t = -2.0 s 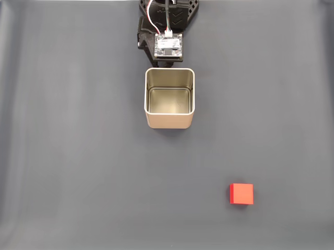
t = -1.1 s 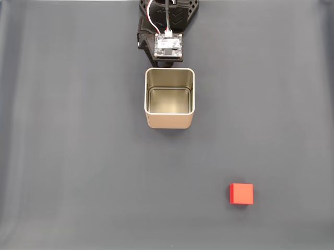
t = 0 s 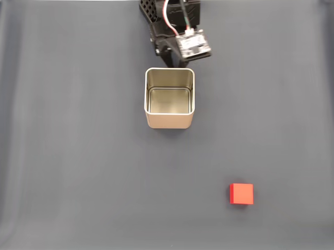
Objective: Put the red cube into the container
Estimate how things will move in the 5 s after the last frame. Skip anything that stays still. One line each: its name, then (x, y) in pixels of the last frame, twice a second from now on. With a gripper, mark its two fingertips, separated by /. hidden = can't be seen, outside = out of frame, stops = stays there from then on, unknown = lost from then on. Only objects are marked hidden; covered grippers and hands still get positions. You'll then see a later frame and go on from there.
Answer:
gripper: (173, 70)/(173, 70) (200, 68)/(200, 68) (219, 68)/(219, 68) (231, 108)/(235, 108) (233, 149)/(260, 151) (235, 179)/(272, 183) (229, 188)/(267, 193) (227, 190)/(264, 194) (226, 190)/(261, 195) (228, 195)/(255, 198) (228, 195)/(244, 197)

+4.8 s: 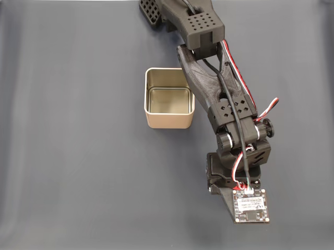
red cube: (242, 194) (242, 193) (241, 180) (216, 143) (197, 124) (179, 105) (168, 94) (169, 96) (170, 99) stops
gripper: (228, 195)/(249, 198) (228, 193)/(242, 194) (227, 177)/(241, 177) (206, 144)/(222, 143) (167, 104)/(182, 104) (158, 95)/(172, 96) (158, 95)/(172, 96) (158, 95)/(191, 99) (158, 90)/(210, 96) (158, 92)/(208, 97) (137, 91)/(138, 92)

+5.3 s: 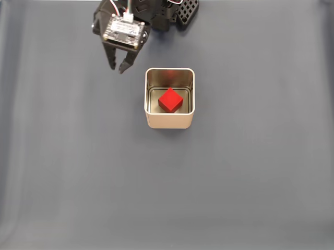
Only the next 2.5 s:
gripper: (116, 72)/(116, 72) (141, 70)/(141, 70) (166, 74)/(166, 74) (167, 66)/(167, 66) (162, 65)/(162, 65) (162, 65)/(162, 65)

